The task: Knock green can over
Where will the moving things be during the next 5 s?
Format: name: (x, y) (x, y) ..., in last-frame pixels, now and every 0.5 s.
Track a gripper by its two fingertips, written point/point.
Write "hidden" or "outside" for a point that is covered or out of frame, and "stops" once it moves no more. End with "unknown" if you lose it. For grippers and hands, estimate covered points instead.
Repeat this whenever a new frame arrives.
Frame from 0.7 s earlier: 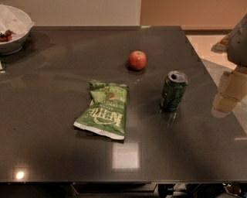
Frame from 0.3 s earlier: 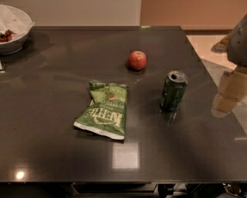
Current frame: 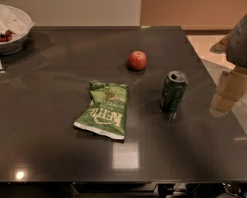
green soda can: (174, 91) (174, 91) (174, 91) (174, 91) (174, 91) (173, 91) (174, 89) (176, 86) (182, 86) (187, 89) (189, 96)
robot gripper: (215, 113)/(211, 49) (198, 107)/(197, 55) (189, 105)/(190, 59) (184, 106)/(185, 62) (179, 109)/(181, 65) (172, 100)/(176, 73) (170, 95)/(176, 74) (171, 91)/(178, 70) (177, 92)/(180, 70) (183, 96)/(183, 74) (186, 104)/(183, 80)

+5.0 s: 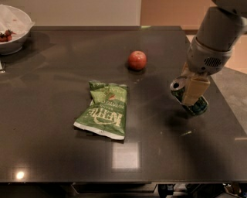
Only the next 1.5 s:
green soda can: (189, 96) (189, 101) (185, 105) (181, 107)
robot gripper: (186, 104)/(183, 80) (186, 109)/(182, 86) (186, 117)/(178, 87) (186, 123)/(175, 86)

